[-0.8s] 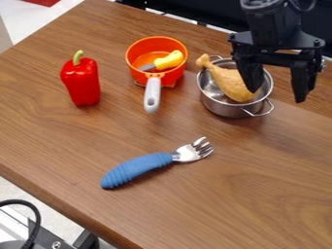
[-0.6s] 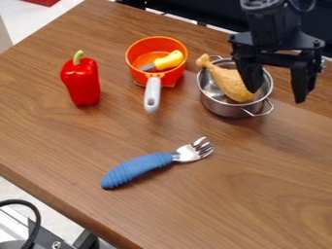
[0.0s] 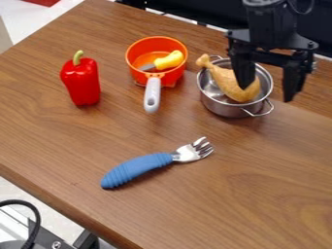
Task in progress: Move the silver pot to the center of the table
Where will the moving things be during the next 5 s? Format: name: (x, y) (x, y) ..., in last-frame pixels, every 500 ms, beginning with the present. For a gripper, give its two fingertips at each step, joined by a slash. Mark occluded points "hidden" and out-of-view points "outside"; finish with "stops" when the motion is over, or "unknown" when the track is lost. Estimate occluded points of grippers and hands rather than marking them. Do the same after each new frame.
silver pot: (235, 88) (235, 88) (235, 88) (235, 88) (235, 88) (235, 88) (235, 88) (247, 95) (248, 108) (244, 126) (238, 146)
toy chicken drumstick: (231, 81) (231, 81) (231, 79) (232, 74) (232, 74) (230, 73) (225, 75) (234, 83) (234, 96) (231, 111) (228, 129)
fork with blue handle: (157, 163) (157, 163) (157, 163) (157, 163) (157, 163) (157, 163) (157, 163) (157, 163) (157, 163) (159, 166) (162, 170)
black robot gripper: (244, 89)/(287, 101) (240, 89)/(269, 109) (232, 90)/(250, 113) (222, 94)/(235, 115) (231, 99)/(239, 122) (237, 104)/(240, 122) (241, 110)/(242, 120) (253, 113)/(254, 122) (253, 126)/(254, 136) (246, 146)/(247, 156) (236, 170)/(237, 180)

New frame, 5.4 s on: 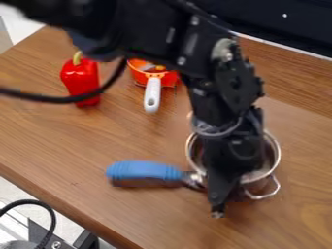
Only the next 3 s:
silver pot: (233, 163) (232, 148) (230, 132) (212, 116) (190, 108) (180, 113) (171, 119)
toy chicken drumstick: (226, 143) (226, 130) (227, 117) (211, 103) (193, 97) (185, 104) (178, 111)
fork with blue handle: (165, 174) (169, 182) (174, 190) (175, 193) stops
black robot gripper: (228, 190)/(228, 200) (228, 170)/(229, 180) (228, 151)/(230, 161) (210, 132)/(212, 141) (188, 125)/(190, 134) (177, 136)/(179, 146) (167, 147)/(169, 157)

